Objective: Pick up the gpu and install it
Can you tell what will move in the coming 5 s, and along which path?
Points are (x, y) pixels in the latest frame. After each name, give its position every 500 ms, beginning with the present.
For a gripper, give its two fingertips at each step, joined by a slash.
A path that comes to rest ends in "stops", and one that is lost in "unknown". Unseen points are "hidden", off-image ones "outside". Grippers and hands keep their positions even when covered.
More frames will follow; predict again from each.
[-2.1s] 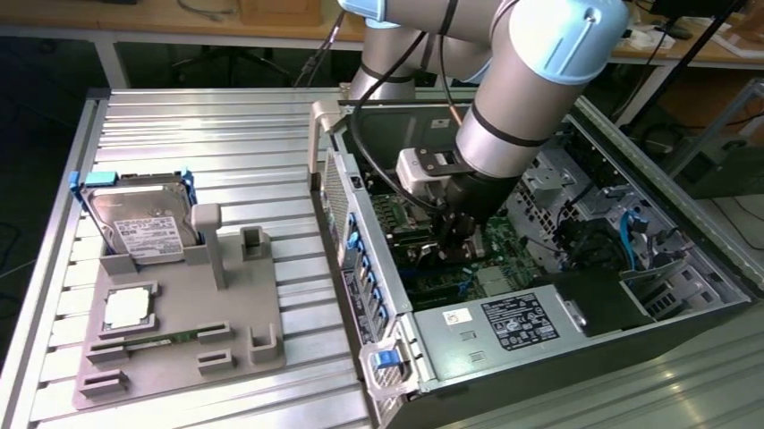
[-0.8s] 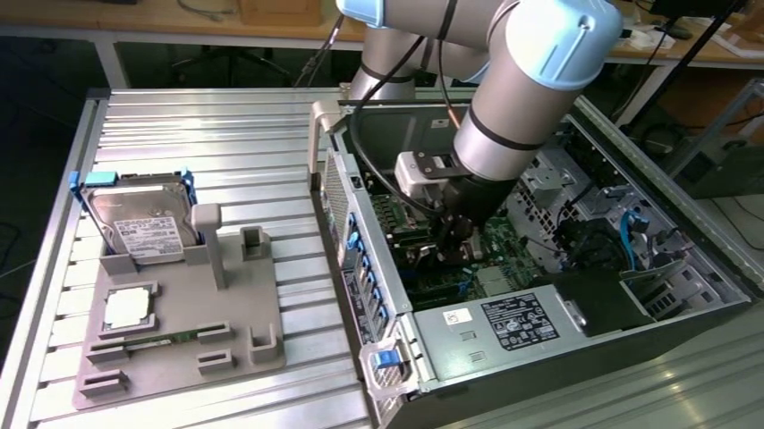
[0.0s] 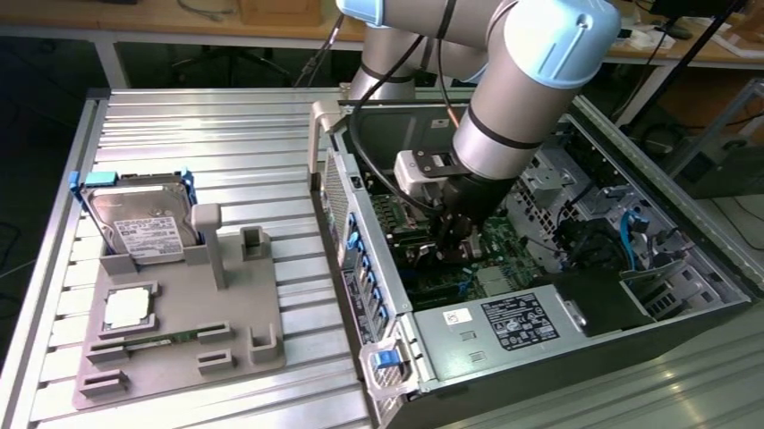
gripper: (426, 249)/(431, 259) (426, 250)/(431, 260) (426, 252)/(430, 263) (424, 255)/(428, 266) (424, 255)/(428, 266) (422, 248)/(431, 271) (428, 236)/(437, 259) (433, 226)/(443, 249) (434, 228)/(442, 247) (437, 237)/(438, 239) (437, 238)/(438, 238)

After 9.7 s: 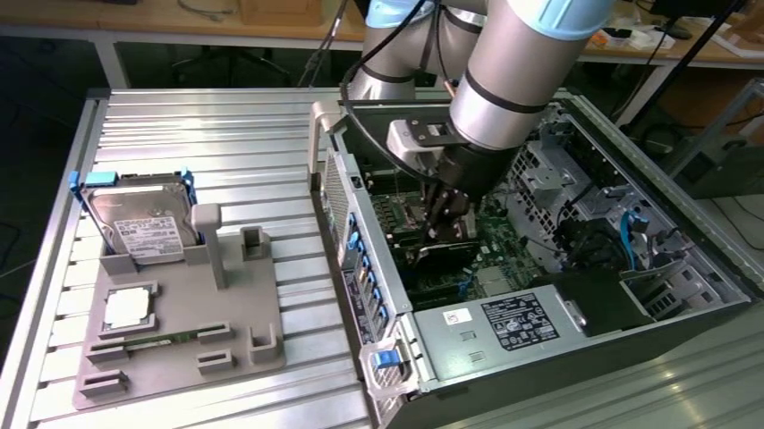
gripper: (425, 238)/(425, 238) (413, 240)/(413, 240) (402, 242)/(403, 242) (397, 241)/(397, 241) (392, 240)/(393, 241) (388, 241)/(388, 241) (384, 241)/(384, 241) (380, 240)/(381, 240) (377, 238)/(377, 238) stops

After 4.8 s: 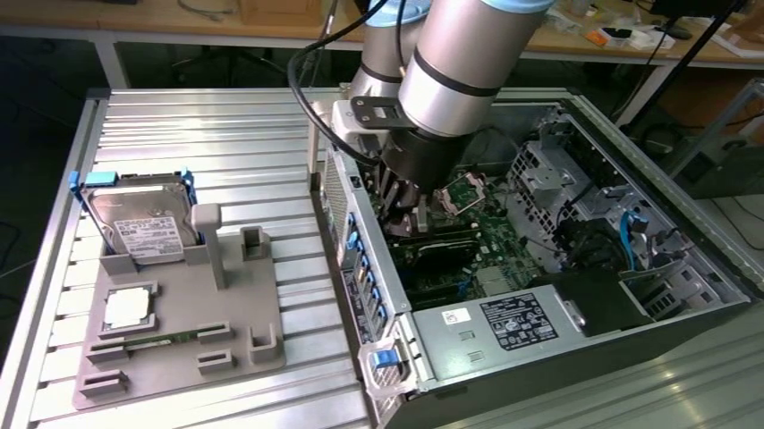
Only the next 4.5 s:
gripper: (378, 234)/(378, 234) (378, 231)/(378, 231) (379, 229)/(379, 230) (379, 228)/(379, 229) (381, 228)/(381, 228) (381, 229)/(381, 229) (379, 232)/(379, 232) (379, 233)/(379, 234) (394, 231)/(394, 232) (401, 232)/(401, 232)

